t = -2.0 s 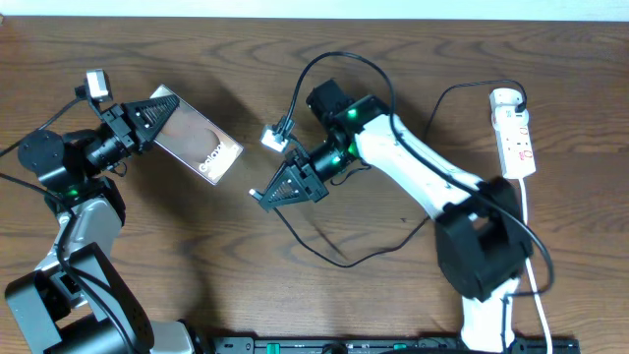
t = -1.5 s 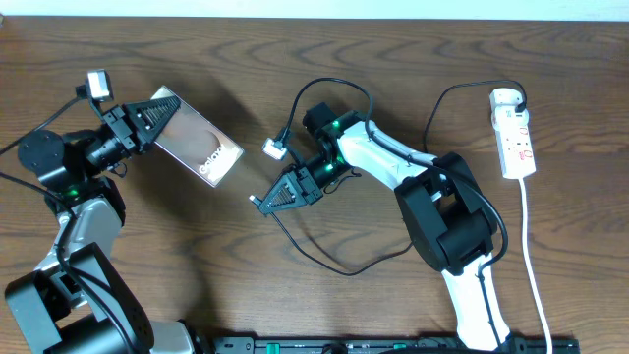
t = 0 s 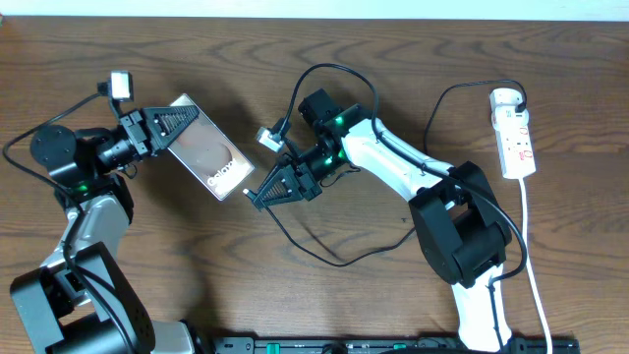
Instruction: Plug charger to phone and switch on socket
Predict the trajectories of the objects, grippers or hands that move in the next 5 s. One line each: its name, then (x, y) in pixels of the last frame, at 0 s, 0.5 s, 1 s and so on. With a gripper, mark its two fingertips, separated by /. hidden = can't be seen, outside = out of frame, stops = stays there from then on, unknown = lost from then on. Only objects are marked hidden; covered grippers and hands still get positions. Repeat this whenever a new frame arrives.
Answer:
Galaxy smartphone: (209, 147) (214, 148) (214, 148) (213, 148) (213, 148) (213, 148) (211, 143) (211, 138) (213, 133) stops
robot's left gripper: (196, 111)/(196, 111) (201, 111)/(201, 111) (201, 111)/(201, 111) (201, 111)/(201, 111) (201, 111)/(201, 111) (201, 111)/(201, 111) (198, 107)/(198, 107) (198, 105)/(198, 105) (201, 98)/(201, 98) stops
robot's right gripper: (256, 203)/(256, 203) (255, 203)/(255, 203) (254, 200)/(254, 200) (253, 200)/(253, 200) (253, 199)/(253, 199) (253, 198)/(253, 198) (253, 192)/(253, 192) (256, 186)/(256, 186) (254, 179)/(254, 179) stops

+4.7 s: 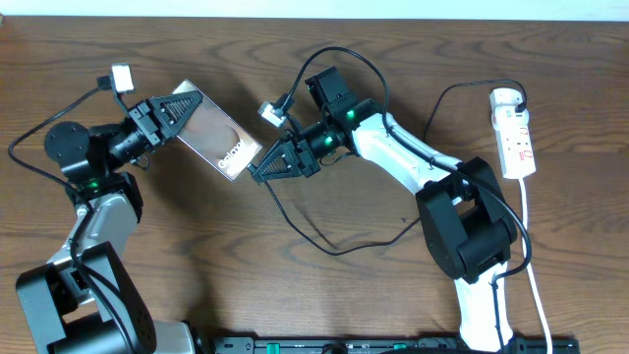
Galaxy smartphone: (214, 130) (215, 134) (216, 138) (211, 142) (202, 145) (196, 148) (196, 148) (196, 148) (196, 148) (197, 154) (197, 180)
robot's left gripper: (200, 96)/(200, 96) (197, 97)/(197, 97) (201, 105)/(201, 105) (202, 105)/(202, 105) (181, 111)/(181, 111) (177, 112)/(177, 112) (178, 113)/(178, 113) (178, 113)/(178, 113) (178, 113)/(178, 113) (180, 117)/(180, 117) (184, 160)/(184, 159)
robot's right gripper: (254, 176)/(254, 176) (254, 175)/(254, 175) (257, 179)/(251, 172) (259, 182)/(249, 169) (275, 158)/(273, 145) (282, 148)/(291, 136) (298, 137)/(298, 137) (297, 138)/(302, 136) (296, 145)/(320, 138) (332, 119)/(373, 107) (353, 119)/(399, 108)

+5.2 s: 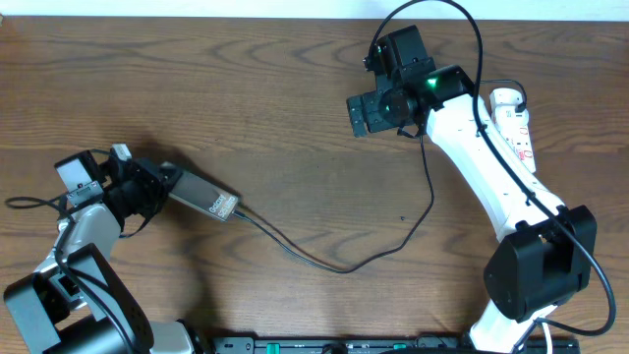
Galaxy smartphone: (197, 191) (192, 204) (194, 210) (198, 217) (201, 223) (204, 222) (206, 221) (207, 220) (209, 218) stops
robot's left gripper: (179, 170)/(179, 169) (176, 188)/(176, 186) (177, 196)/(178, 195) (181, 205)/(182, 203) (182, 211)/(183, 209) (178, 213)/(182, 206) (177, 214)/(182, 204) (178, 215)/(182, 205) (176, 218)/(184, 202) (176, 218)/(184, 202) (144, 184)/(162, 164)

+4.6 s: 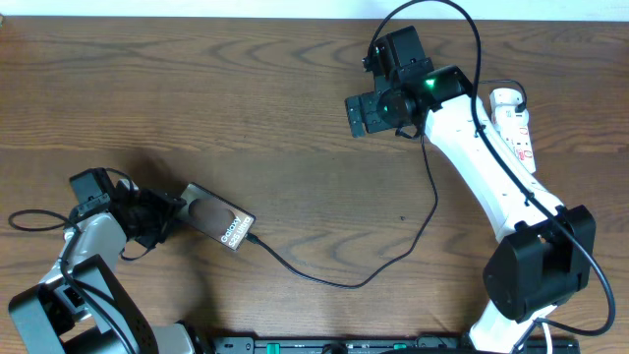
robot's left gripper: (175, 217)/(183, 200) (142, 168)/(166, 149) (195, 132)/(237, 123) (195, 128)/(240, 119) (195, 134)/(240, 124) stops
robot's right gripper: (352, 119)/(398, 109) (361, 114)/(408, 104) (509, 48)/(570, 55) (560, 95)/(599, 96) (509, 115)/(541, 117) (496, 110)/(532, 116) (495, 113)/(531, 122) (487, 118)/(524, 127) (485, 117)/(520, 126) stops

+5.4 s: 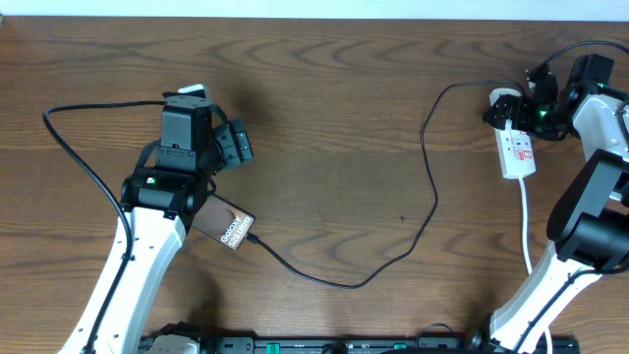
robot's right gripper: (483, 119)/(518, 129) (481, 118)/(517, 129) (481, 118)/(518, 129) (484, 115)/(520, 127) (488, 119)/(524, 134) (489, 117)/(525, 131) (488, 117)/(524, 131) (483, 114)/(520, 126) (482, 117)/(519, 131) (483, 117)/(520, 132) (539, 83)/(586, 109)

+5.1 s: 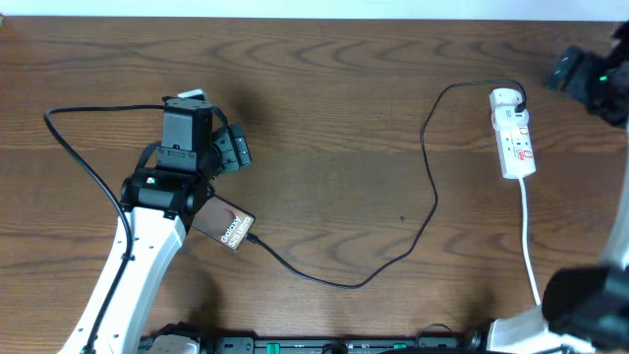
robot's left gripper: (194, 145)/(239, 135) (194, 145)/(239, 135) (182, 152)/(230, 142) (165, 160)/(213, 157) (159, 201)/(203, 193) (163, 204)/(207, 197) stops
robot's right gripper: (554, 71)/(604, 100) (561, 69)/(612, 99) (561, 69)/(612, 99) (562, 69)/(613, 99) (561, 70)/(612, 100) (561, 70)/(612, 100) (561, 70)/(612, 100) (563, 68)/(614, 98) (479, 76)/(536, 81) (464, 172)/(519, 172) (460, 201)/(514, 201)

